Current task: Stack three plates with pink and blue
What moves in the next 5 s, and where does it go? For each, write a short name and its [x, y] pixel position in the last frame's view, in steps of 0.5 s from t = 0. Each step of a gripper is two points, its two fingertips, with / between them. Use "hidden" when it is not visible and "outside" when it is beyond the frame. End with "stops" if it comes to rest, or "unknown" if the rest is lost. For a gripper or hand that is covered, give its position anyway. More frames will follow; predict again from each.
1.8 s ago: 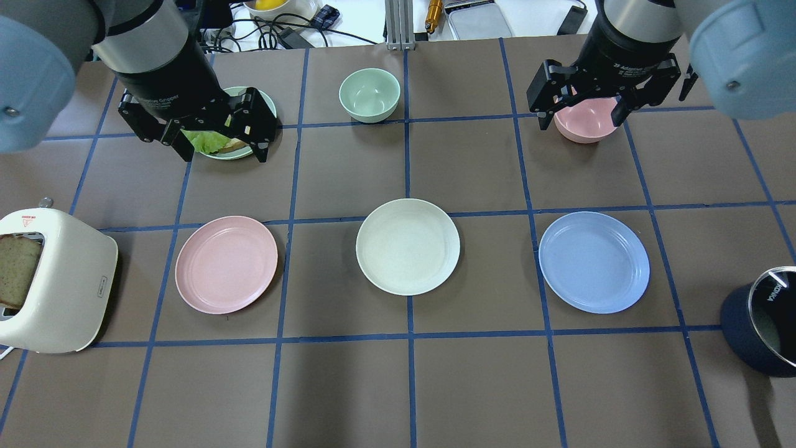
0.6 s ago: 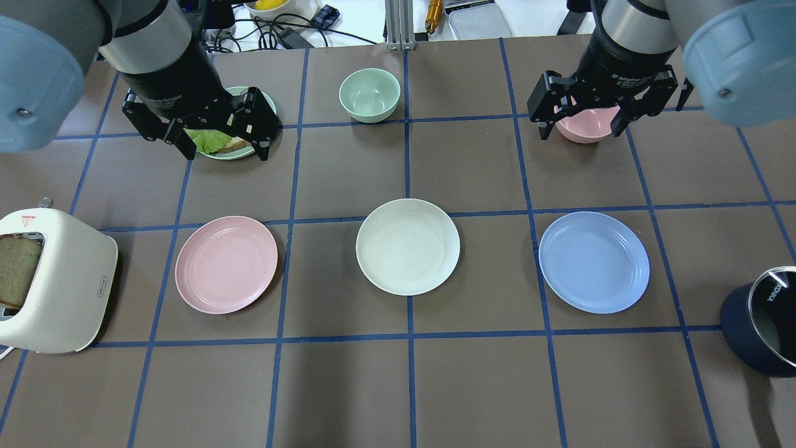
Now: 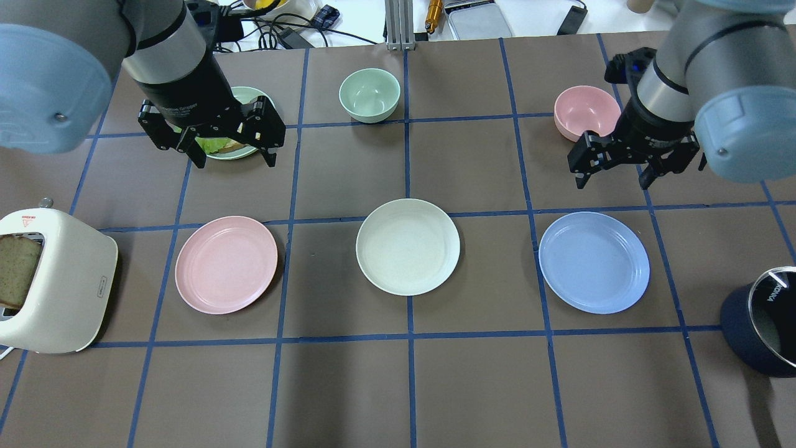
pink plate: [226, 264] [226, 264] [226, 264] [226, 264] [226, 264] [224, 266] [221, 268] [217, 268] [216, 254] [226, 219] [264, 189]
blue plate: [593, 261] [593, 261] [593, 261] [593, 261] [593, 261] [593, 261] [594, 259] [600, 249] [608, 238] [613, 231] [613, 231]
robot's left gripper: [208, 164]/[272, 162] [240, 200]/[294, 197] [251, 223]/[283, 221] [262, 234]/[287, 231] [264, 245]/[288, 241] [263, 250]/[285, 245] [259, 251]/[272, 248] [263, 251]/[268, 250] [263, 247]/[265, 247] [280, 209]/[282, 209] [318, 187]/[320, 187]
robot's right gripper: [580, 183]/[638, 184] [607, 222]/[658, 223] [618, 236]/[665, 238] [624, 247]/[668, 251] [626, 250]/[666, 255] [623, 255]/[654, 258] [634, 257]/[647, 258] [646, 250]/[648, 250] [659, 233]/[661, 233] stops

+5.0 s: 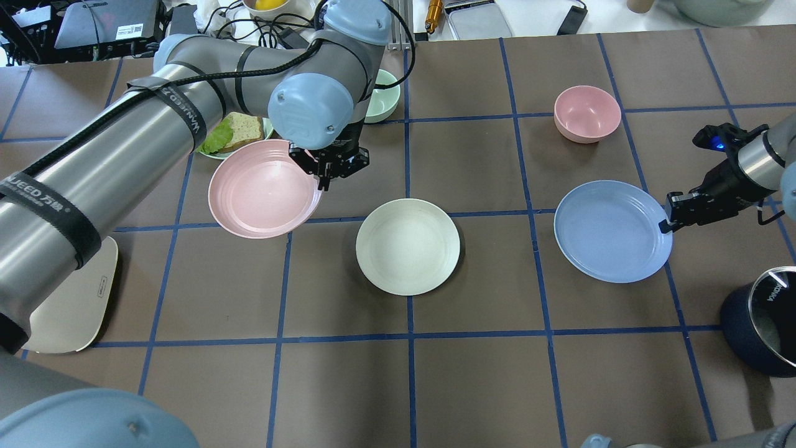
pink plate: [265, 188] [302, 175] [352, 176] [386, 191] [401, 206] [406, 227] [408, 243] stops
robot's left gripper: [319, 187]/[322, 187] [356, 169]/[358, 170] [408, 173]/[410, 173] [438, 186]/[440, 186] [450, 204]/[452, 204] [456, 224]/[457, 224] [454, 234]/[455, 234] [458, 231]/[459, 231] [458, 231]/[460, 231] [451, 233]/[459, 233] [441, 214]/[478, 209]
robot's right gripper: [662, 229]/[664, 229] [663, 229]/[665, 229] [666, 222]/[668, 223] [672, 218]/[674, 219] stops

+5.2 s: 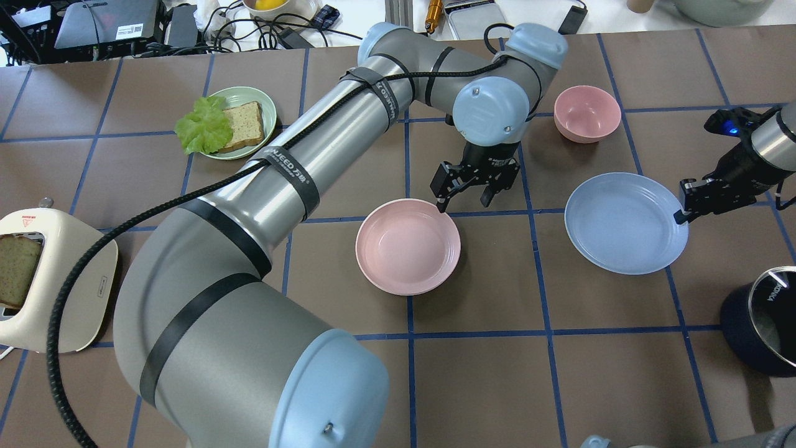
blue plate: [626, 223] [598, 209] [539, 199] [479, 197] [427, 214] [417, 226] [414, 238] [410, 244] stops
robot's left gripper: [442, 198]/[484, 192] [422, 135]/[471, 128] [356, 100]/[413, 98] [287, 84]/[346, 89] [244, 71]/[307, 79] [221, 65]/[288, 74] [229, 89]/[294, 95] [227, 133]/[291, 138] [219, 164]/[286, 167] [220, 185]/[286, 184] [204, 178]/[270, 172]
robot's right gripper: [679, 217]/[681, 218] [651, 208]/[653, 208] [593, 203]/[595, 204] [532, 205]/[534, 205] [474, 223]/[476, 224] [466, 240]/[468, 241] [463, 247]/[466, 248] [461, 211]/[492, 218] [515, 150]/[567, 150] [553, 128]/[615, 123] [555, 120]/[623, 115]

